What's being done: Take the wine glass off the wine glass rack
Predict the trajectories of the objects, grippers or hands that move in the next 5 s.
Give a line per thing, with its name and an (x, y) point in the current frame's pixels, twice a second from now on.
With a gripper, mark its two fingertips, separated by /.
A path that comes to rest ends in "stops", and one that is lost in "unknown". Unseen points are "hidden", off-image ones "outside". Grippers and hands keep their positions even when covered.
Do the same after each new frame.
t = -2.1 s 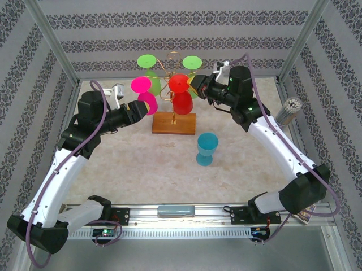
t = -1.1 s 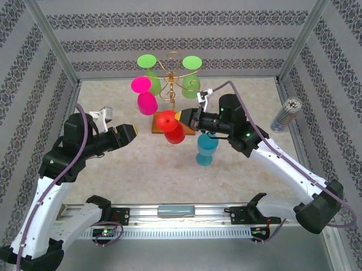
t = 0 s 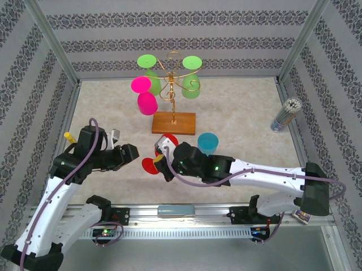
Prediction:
red plastic wine glass: (161, 153) (167, 148) (165, 147) (163, 143) (164, 141) (167, 140) stops
robot's left gripper: (131, 160)/(140, 155) (137, 165)/(145, 159) (140, 166)/(147, 159) (142, 167)/(148, 160) (145, 162)/(149, 158) (149, 158)/(149, 157) (150, 159)/(150, 159) (151, 157)/(151, 157) (150, 155)/(151, 155) stops
robot's right gripper: (154, 162)/(155, 161) (156, 163)/(156, 163) (152, 167)/(152, 167) (150, 164)/(151, 163) (149, 162)/(149, 162) (149, 163)/(150, 163) (150, 165)/(150, 165) (143, 162)/(146, 158) (152, 150)/(158, 144) (170, 132)/(181, 126) (165, 138)/(175, 133)

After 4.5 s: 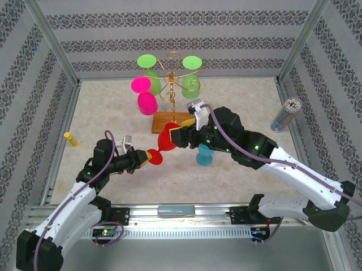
red plastic wine glass: (166, 142) (167, 142) (167, 142) (167, 143) (169, 142) (172, 145) (173, 148) (175, 146) (176, 148) (177, 151) (177, 152)
robot's left gripper: (151, 156)/(151, 156) (152, 154)/(152, 154) (152, 155)/(152, 155) (151, 155)/(152, 153) (147, 155)/(151, 151) (137, 159)/(143, 156) (132, 159)/(139, 156) stops
robot's right gripper: (170, 132)/(181, 126) (165, 138)/(175, 133) (167, 139)/(168, 138) (167, 139)/(167, 139) (168, 137)/(169, 137) (170, 140)/(170, 140) (166, 147)/(166, 147) (168, 146)/(168, 146) (169, 148)/(169, 148) (169, 150)/(169, 150) (167, 151)/(172, 148)

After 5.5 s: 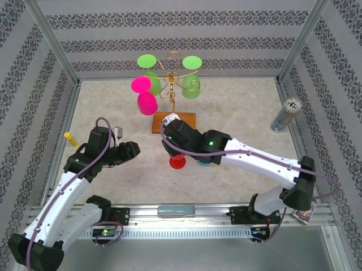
robot's left gripper: (132, 153)/(139, 150) (130, 129)/(138, 126) (131, 102)/(140, 100) (138, 92)/(147, 89) (138, 89)/(147, 86) (137, 87)/(146, 84) stops
robot's right gripper: (167, 141)/(173, 138) (185, 111)/(192, 109) (208, 75)/(213, 78) (206, 56)/(212, 59) (199, 53)/(205, 56) (199, 54)/(204, 57) (198, 56)/(203, 59) (198, 59)/(203, 62) (198, 59)/(202, 61) (199, 58)/(201, 59) (199, 57)/(199, 57)

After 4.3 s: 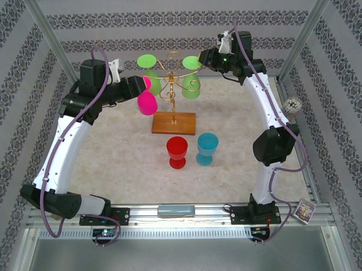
green plastic wine glass: (192, 77) (194, 75) (197, 72) (198, 71) (198, 73) (201, 74) (201, 74) (197, 76) (190, 73) (187, 68) (193, 64)
robot's right gripper: (199, 58)/(201, 60) (199, 58)/(199, 58) (199, 57)/(199, 57) (201, 53)/(201, 53) (202, 57)/(202, 57) (206, 57)/(206, 57) (207, 58)/(207, 59) (201, 59)/(202, 59) (195, 56)/(195, 57) (191, 51)/(191, 51) (196, 47)/(196, 47)

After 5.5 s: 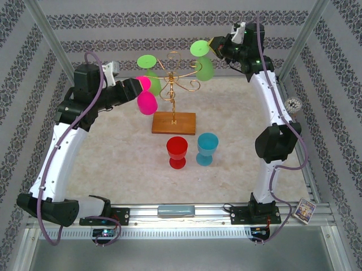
green plastic wine glass: (203, 60) (217, 62) (223, 75) (206, 107) (177, 138) (149, 157) (142, 156) (146, 149) (152, 141) (156, 136) (159, 132)
robot's left gripper: (133, 90)/(141, 86) (128, 100)/(137, 97) (124, 114)/(133, 111) (123, 123)/(132, 120) (118, 138)/(128, 135) (111, 154)/(122, 150) (113, 158)/(124, 153) (118, 161)/(129, 155) (125, 161)/(135, 155) (132, 159)/(140, 152) (135, 156)/(141, 149)
robot's right gripper: (209, 43)/(210, 44) (224, 45)/(224, 45) (230, 60)/(230, 60) (216, 94)/(216, 94) (176, 134)/(176, 134) (143, 155)/(143, 155) (133, 164)/(133, 163) (133, 167)/(133, 167) (138, 161)/(138, 160) (141, 159)/(141, 159) (143, 157)/(143, 157)

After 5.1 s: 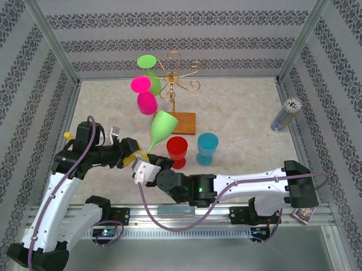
robot's left gripper: (136, 157)/(142, 149) (137, 155)/(143, 147) (139, 154)/(143, 147) (139, 153)/(143, 146) (140, 152)/(143, 146) (142, 150)/(143, 148) (144, 148)/(144, 148) (146, 145)/(146, 145) (146, 146)/(146, 146) stops
robot's right gripper: (143, 157)/(144, 156) (143, 156)/(143, 155) (143, 155)/(143, 155) (142, 155)/(143, 155) (142, 155)/(143, 154) (142, 156)/(142, 155) (142, 158)/(143, 156) (138, 162)/(145, 152) (140, 159)/(150, 146) (164, 136)/(178, 124) (157, 141)/(169, 129)

